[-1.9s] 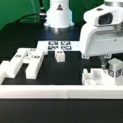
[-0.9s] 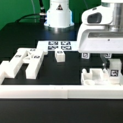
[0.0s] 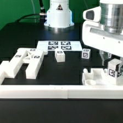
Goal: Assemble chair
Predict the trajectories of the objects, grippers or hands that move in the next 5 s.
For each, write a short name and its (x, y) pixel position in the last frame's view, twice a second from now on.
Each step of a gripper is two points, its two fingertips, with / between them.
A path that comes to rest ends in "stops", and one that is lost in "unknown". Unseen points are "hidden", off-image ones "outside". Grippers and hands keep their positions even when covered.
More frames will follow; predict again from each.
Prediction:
gripper: (109, 66)/(117, 70) (108, 65)/(117, 71) (104, 64)/outside (105, 64)/outside (106, 66)/outside (106, 69)/outside (112, 68)/(122, 67) (110, 68)/(121, 69) (110, 68)/(121, 71) (110, 67)/(118, 71) (111, 67)/(117, 71)

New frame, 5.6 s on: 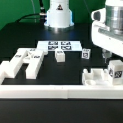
gripper: (110, 64)/outside (111, 66)/outside (107, 68)/outside (106, 71)/outside (112, 70)/outside (111, 71)/(122, 71) (109, 70)/(119, 73) (109, 69)/(117, 73) (109, 68)/(114, 73) (111, 68)/(113, 73) (107, 65)/(120, 75)

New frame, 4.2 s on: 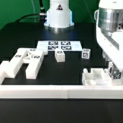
white chair leg: (116, 73) (116, 73) (116, 73) (116, 73) (116, 73) (116, 73) (113, 73) (113, 73) (116, 73) stops
white chair seat: (101, 80) (101, 80) (101, 80) (101, 80) (101, 80) (101, 80) (99, 80) (99, 80) (101, 80) stops
gripper: (110, 68)/(114, 73) (111, 68)/(114, 73) (108, 65)/outside (105, 67)/outside (105, 69)/outside (108, 70)/outside (108, 70)/(119, 70) (108, 70)/(119, 72) (111, 68)/(119, 72) (112, 68)/(117, 73) (110, 66)/(119, 74)

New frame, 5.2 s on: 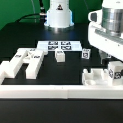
gripper: (107, 65)/(122, 74) (105, 67)/outside (105, 68)/outside (103, 71)/outside (109, 71)/(120, 70) (108, 70)/(119, 72) (112, 69)/(120, 73) (112, 69)/(119, 73) (106, 67)/outside (104, 68)/outside (103, 70)/outside

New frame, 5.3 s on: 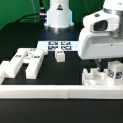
white chair leg: (116, 73) (114, 73) (114, 73) (106, 73) stops
white chair seat: (101, 80) (100, 79) (101, 79) (95, 78) stops
gripper: (103, 71)/outside (109, 71)/(120, 70) (109, 70)/(120, 71) (102, 69)/(113, 71) (96, 67)/(116, 73) (88, 55)/(111, 60) (88, 56)/(110, 61) (78, 50)/(100, 51) (65, 48)/(87, 49) (59, 47)/(79, 48) (56, 47)/(75, 48)

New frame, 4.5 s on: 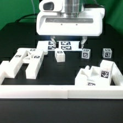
gripper: (59, 47)/(79, 48) (56, 47)/(75, 48) (53, 49)/(71, 47) (54, 48)/(72, 47) (54, 48)/(71, 47) (51, 50)/(68, 49) (50, 51)/(67, 50) (51, 53)/(67, 53) (52, 54)/(69, 52) (52, 55)/(69, 53) (51, 58)/(68, 56)

